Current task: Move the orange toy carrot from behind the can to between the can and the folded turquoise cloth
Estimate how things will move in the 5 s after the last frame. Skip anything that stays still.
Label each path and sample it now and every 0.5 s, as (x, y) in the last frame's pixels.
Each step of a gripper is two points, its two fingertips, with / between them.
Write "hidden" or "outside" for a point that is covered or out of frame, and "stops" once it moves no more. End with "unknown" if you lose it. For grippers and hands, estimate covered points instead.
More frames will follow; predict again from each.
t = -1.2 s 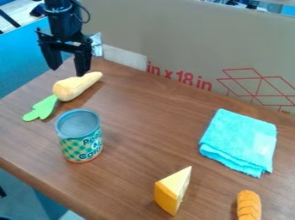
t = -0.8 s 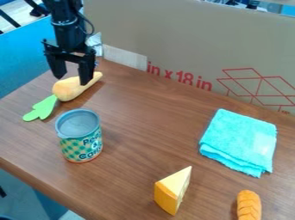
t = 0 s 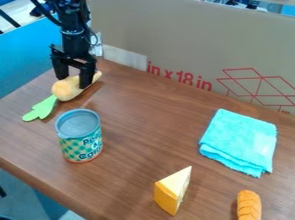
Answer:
orange toy carrot: (66, 91) (69, 89) (86, 92) (103, 94) (120, 97) (134, 106) (146, 113) (154, 119) (158, 125) (164, 133) (168, 137)
black robot gripper: (63, 81)/(83, 89) (66, 90)/(83, 96) (82, 92)/(99, 99) (99, 94)/(115, 101) (116, 97)/(131, 103) (130, 103)/(147, 108) (143, 110)/(160, 115) (147, 116)/(170, 120) (148, 121)/(175, 123) (131, 107)/(157, 105) (113, 90)/(137, 85)

